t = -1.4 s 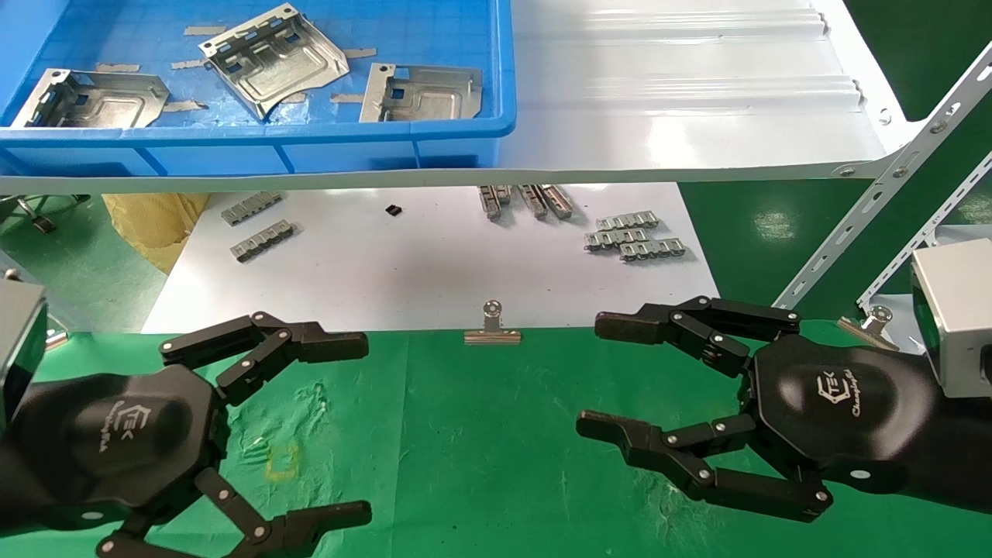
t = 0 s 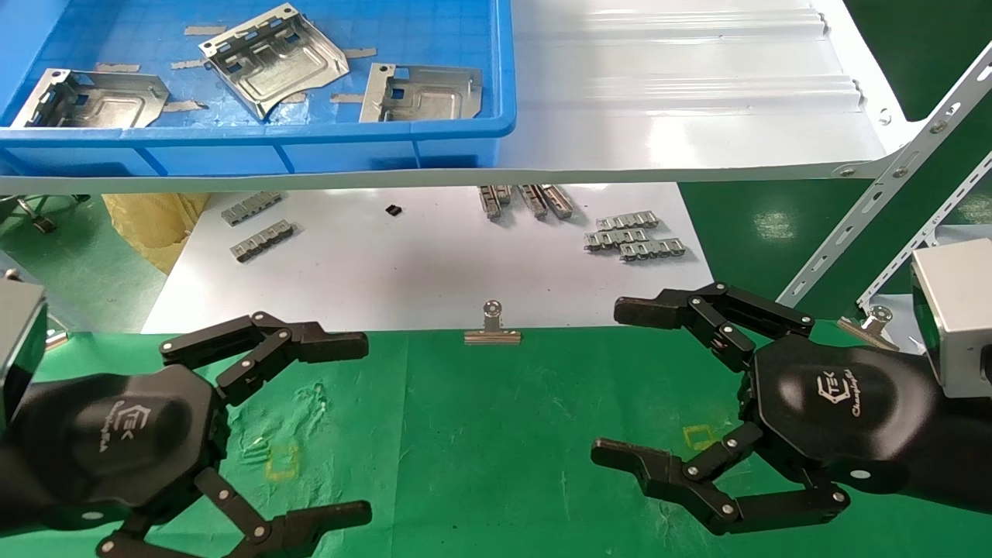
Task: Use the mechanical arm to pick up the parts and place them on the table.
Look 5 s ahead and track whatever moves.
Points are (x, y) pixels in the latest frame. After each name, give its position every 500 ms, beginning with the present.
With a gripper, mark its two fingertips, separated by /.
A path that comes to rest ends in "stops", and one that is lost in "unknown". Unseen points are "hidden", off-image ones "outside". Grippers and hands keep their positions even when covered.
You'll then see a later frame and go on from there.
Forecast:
robot's left gripper: (350, 505)/(349, 367) (350, 505)/(349, 367) (350, 505)/(349, 367) (350, 505)/(349, 367) (350, 505)/(349, 367) (350, 505)/(349, 366) (354, 442)/(347, 308) (362, 66)/outside (278, 0)/outside (264, 33)/(216, 1) (259, 43)/(236, 29)
robot's right gripper: (599, 443)/(615, 307) (601, 446)/(617, 305) (601, 446)/(617, 305) (598, 440)/(613, 308) (587, 416)/(599, 322) (580, 382)/(585, 348) (580, 368)/(581, 360) (580, 368)/(581, 361) (580, 368)/(581, 361) (580, 370)/(582, 358) (580, 390)/(588, 341)

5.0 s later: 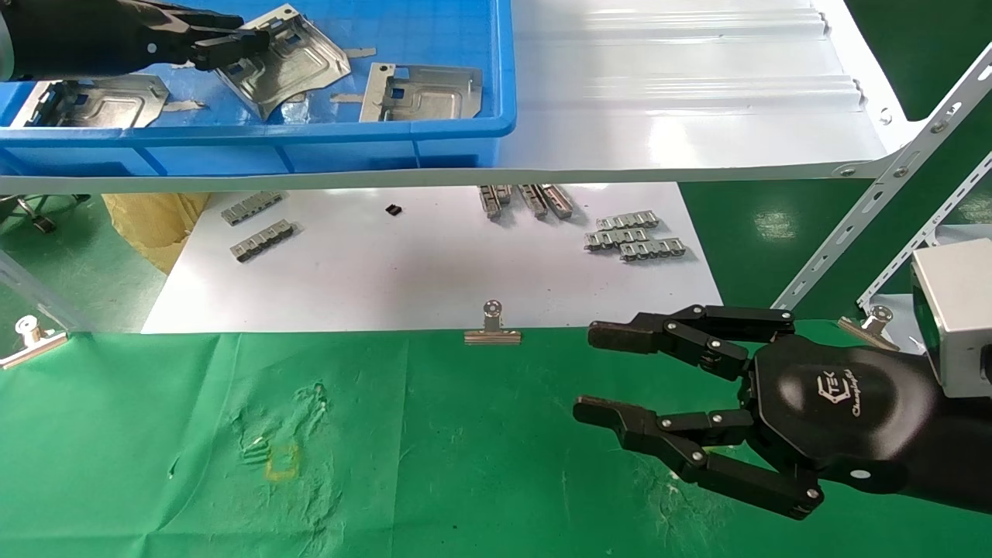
silver stamped metal bracket: (281, 62) (312, 43) (343, 24) (352, 149) (308, 462) (276, 474) (279, 463) stops
robot's left gripper: (259, 43)/(236, 29) (256, 2)/outside outside (332, 80)/(328, 64) (310, 392)/(311, 379) (279, 428)/(280, 417) (276, 421)/(277, 408) (290, 408)/(289, 377) (295, 424)/(292, 361) (321, 427)/(314, 345) (341, 432)/(332, 339)
robot's right gripper: (580, 390)/(588, 341) (590, 425)/(604, 316) (599, 444)/(615, 306) stops

